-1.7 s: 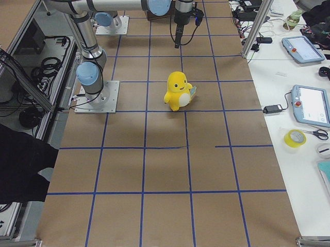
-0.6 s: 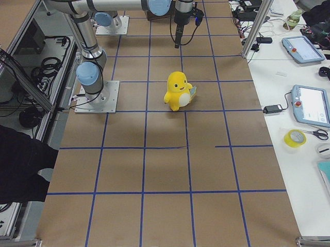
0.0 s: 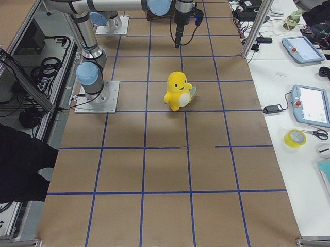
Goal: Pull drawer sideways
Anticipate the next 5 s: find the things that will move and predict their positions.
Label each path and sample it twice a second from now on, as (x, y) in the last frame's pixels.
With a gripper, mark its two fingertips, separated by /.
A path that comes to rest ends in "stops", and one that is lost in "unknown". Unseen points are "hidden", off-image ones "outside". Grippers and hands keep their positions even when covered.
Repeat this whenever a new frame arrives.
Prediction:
robot's left gripper: outside/(177, 9) (172, 3)/(175, 15) outside/(171, 10) outside/(171, 6) outside/(173, 6) outside/(170, 4) outside/(171, 1) outside/(171, 0) outside stops

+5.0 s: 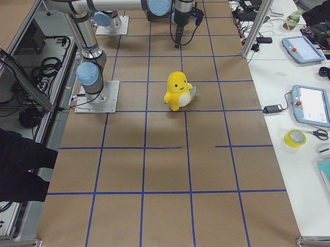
dark wooden drawer: (159, 9) (159, 9) (159, 9) (160, 9) (160, 9) (162, 9) (163, 9) (164, 9) (165, 9) stops
robot's left gripper: outside outside outside outside outside outside/(173, 1) outside/(174, 2) (176, 1)/(175, 3) stops

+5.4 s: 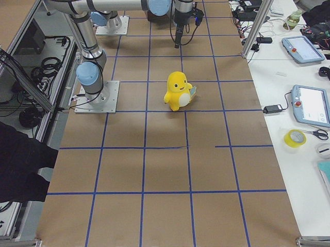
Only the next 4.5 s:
robot's left gripper: (178, 3)/(178, 5) (178, 4)/(178, 7) (179, 5)/(179, 7) (179, 5)/(179, 7) (179, 5)/(177, 13) outside/(179, 5) outside outside outside outside

